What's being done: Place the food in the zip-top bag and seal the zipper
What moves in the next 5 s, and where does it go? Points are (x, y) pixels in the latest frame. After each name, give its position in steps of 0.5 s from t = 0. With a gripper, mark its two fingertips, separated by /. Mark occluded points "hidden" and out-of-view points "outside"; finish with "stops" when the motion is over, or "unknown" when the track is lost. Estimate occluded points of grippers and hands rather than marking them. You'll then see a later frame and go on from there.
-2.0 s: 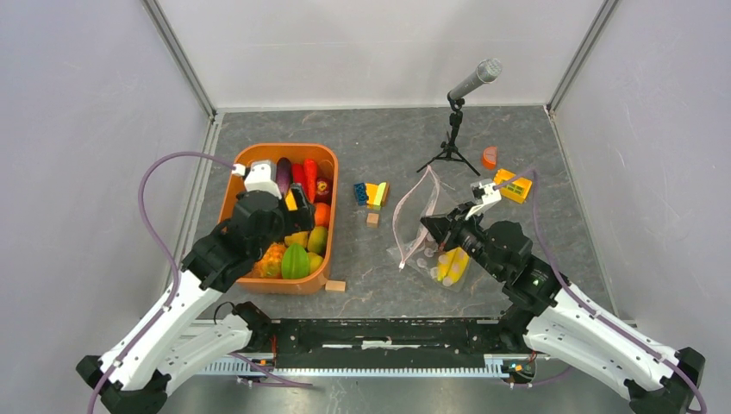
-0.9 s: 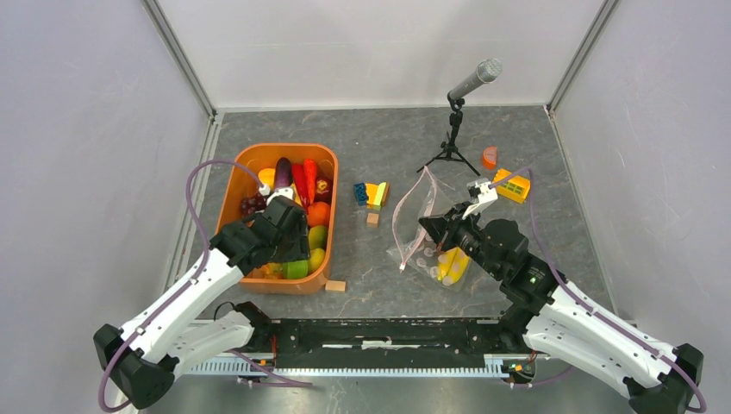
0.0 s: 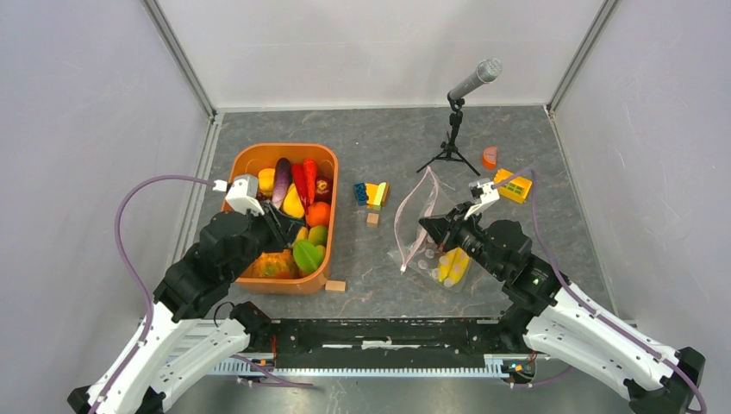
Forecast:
red chili pepper: (299, 183) (299, 183) (299, 183) (299, 183) (299, 183) (299, 183) (299, 183) (299, 183) (294, 180) (312, 161) (361, 200)
robot's left gripper: (297, 220)/(303, 220) (278, 230)/(308, 225) (271, 264)/(304, 256) (288, 260)/(315, 255) (292, 258)/(308, 256) (293, 253)/(296, 252) (281, 216)/(304, 208) (296, 197)/(307, 192) (299, 197)/(302, 195) (313, 180)/(317, 179) (360, 227)/(361, 229)

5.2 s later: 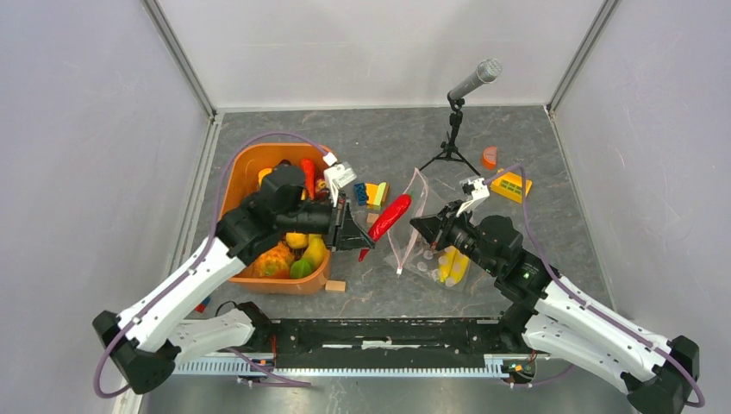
yellow bananas: (452, 265) (452, 266) (452, 266) (450, 269) (445, 270) (441, 275) stops
red chili pepper: (386, 223) (388, 220) (395, 207) (395, 211) (407, 222) (424, 242) stops
robot's left gripper: (373, 241)/(374, 243) (377, 241)/(379, 243) (386, 224)/(389, 226) (389, 227)/(392, 227) (389, 220)/(405, 221) (363, 202)/(386, 209) (271, 198)/(304, 188) (261, 192)/(290, 183) (272, 191)/(291, 186) (275, 193)/(284, 191) (272, 193)/(282, 190)
robot's right gripper: (413, 219)/(413, 219) (412, 219)/(412, 219) (405, 226)/(405, 226) (399, 231)/(399, 231) (401, 227)/(401, 227) (419, 214)/(419, 214) (414, 217)/(414, 217) stops

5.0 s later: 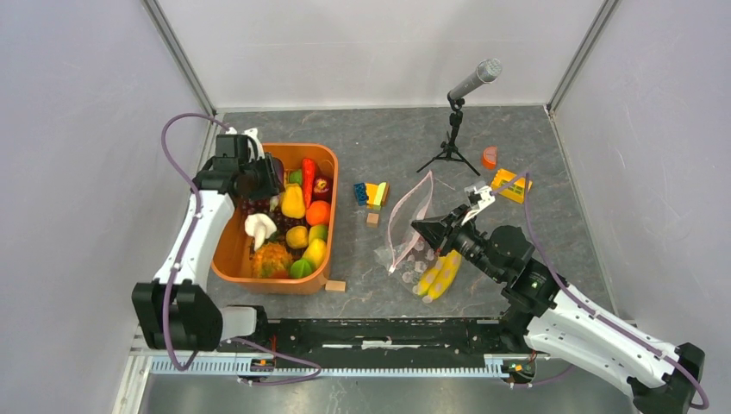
clear zip-top bag: (419, 241) (416, 241) (415, 241) (414, 241) (410, 244) (402, 250) (395, 254) (394, 249) (392, 241) (406, 236) (418, 232)
yellow bananas: (440, 274) (439, 274) (439, 274) (439, 274) (437, 276) (430, 280) (424, 285) (418, 284) (404, 281) (412, 275) (420, 270)
purple eggplant: (276, 183) (314, 182) (375, 221) (385, 221) (380, 220) (373, 226) (371, 228) (379, 220) (387, 222) (402, 234) (413, 236)
robot's left gripper: (273, 192)/(283, 190) (311, 192)/(318, 193) (363, 235)/(367, 241) (375, 232)/(383, 237) (368, 232)/(377, 237) (359, 235)/(368, 240) (359, 244)/(368, 249) (370, 231)/(379, 235) (381, 211)/(400, 220) (360, 186)/(389, 202) (284, 176)/(315, 171)
robot's right gripper: (413, 221)/(413, 221) (410, 222)/(410, 222) (408, 222)/(408, 222) (408, 223)/(408, 223) (401, 225)/(401, 225) (378, 243)/(378, 243) (383, 244)/(383, 244) (382, 242)/(382, 242) (393, 226)/(393, 226) (413, 211)/(413, 211) (426, 203)/(426, 203)

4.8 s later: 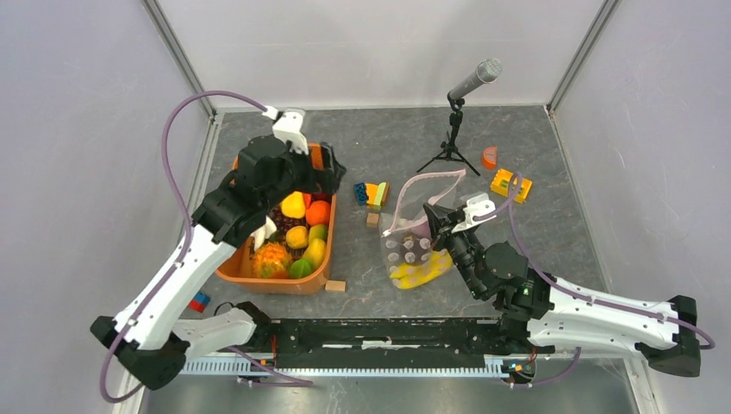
clear zip-top bag: (418, 232) (418, 232) (418, 232) (418, 232) (418, 232) (415, 234) (410, 236) (408, 237) stops
dark red grape bunch: (272, 215) (272, 215) (272, 215) (272, 215) (272, 215) (269, 213) (261, 198) (258, 182) (279, 169) (311, 158) (376, 181)
robot's left gripper: (310, 163)/(344, 168) (279, 182)/(308, 173) (248, 198)/(274, 180) (243, 218)/(262, 194) (255, 208)/(256, 205) (251, 203)/(253, 200) (249, 194)/(251, 192) (248, 172)/(250, 170) (277, 159)/(279, 158) (306, 149)/(308, 149) (369, 166)/(370, 167)
robot's right gripper: (426, 202)/(426, 202) (421, 206)/(421, 206) (420, 210)/(420, 210) (422, 210)/(422, 210) (423, 211)/(423, 211) (418, 215)/(418, 215) (411, 218)/(411, 218) (408, 219)/(408, 219) (406, 219)/(406, 219) (400, 221)/(400, 221) (396, 220)/(396, 220)

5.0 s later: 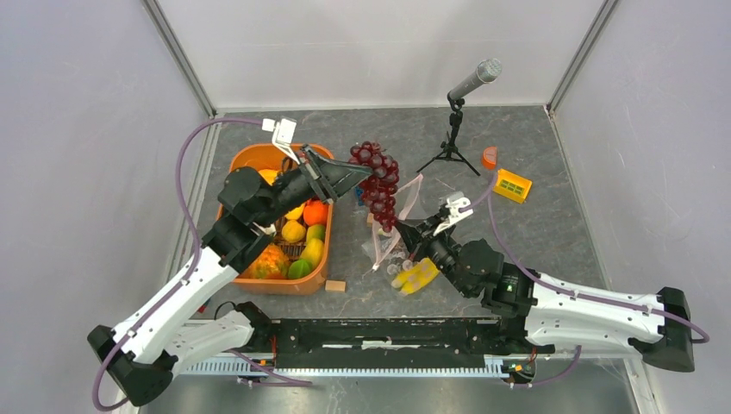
clear zip-top bag: (402, 238) (401, 239) (402, 242) (415, 238) (411, 248) (422, 239) (434, 244) (420, 252) (413, 256) stops
yellow bananas: (417, 274) (416, 278) (410, 281) (432, 276) (421, 286) (435, 276) (450, 279) (444, 281) stops
dark red grape bunch: (378, 182) (385, 183) (397, 195) (405, 213) (402, 260) (414, 249) (428, 254) (416, 262) (410, 265) stops
robot's left gripper: (370, 166)/(371, 167) (381, 170)/(383, 171) (394, 190)/(396, 192) (389, 194)/(403, 206) (363, 183)/(389, 202) (331, 176)/(365, 186) (293, 179)/(328, 179) (271, 190)/(302, 180) (274, 192)/(302, 178) (293, 181)/(307, 175) (302, 183)/(310, 180)
robot's right gripper: (396, 220)/(396, 220) (401, 218)/(401, 218) (407, 214)/(407, 214) (417, 209)/(417, 209) (417, 209)/(417, 209) (431, 201)/(431, 201) (402, 211)/(402, 211) (392, 218)/(392, 218) (404, 219)/(404, 219) stops

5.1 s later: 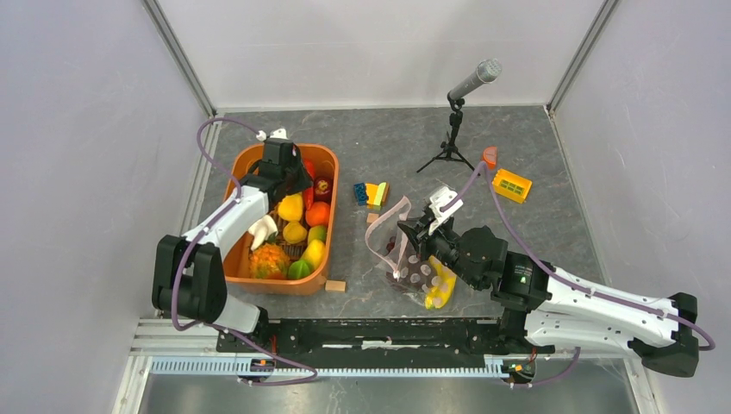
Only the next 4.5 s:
dark red grape bunch: (410, 265) (410, 265) (410, 266) (409, 266) (409, 268) (409, 272) (409, 276) stops
orange carrot: (308, 182) (310, 182) (317, 185) (337, 210) (358, 241) (365, 245) (372, 249) (372, 253) (373, 253) (382, 246)
robot's left gripper: (304, 183)/(311, 180) (299, 175)/(306, 173) (313, 183)/(319, 183) (331, 204)/(336, 206) (358, 240)/(362, 244) (369, 232)/(374, 234) (380, 240)/(385, 243) (371, 246)/(377, 250) (379, 247)/(384, 251) (387, 231)/(393, 234)
robot's right gripper: (400, 220)/(400, 220) (401, 220)/(401, 220) (397, 223)/(397, 223) (394, 223)/(394, 223) (395, 222)/(395, 222) (378, 237)/(378, 237) (388, 233)/(388, 233) stops

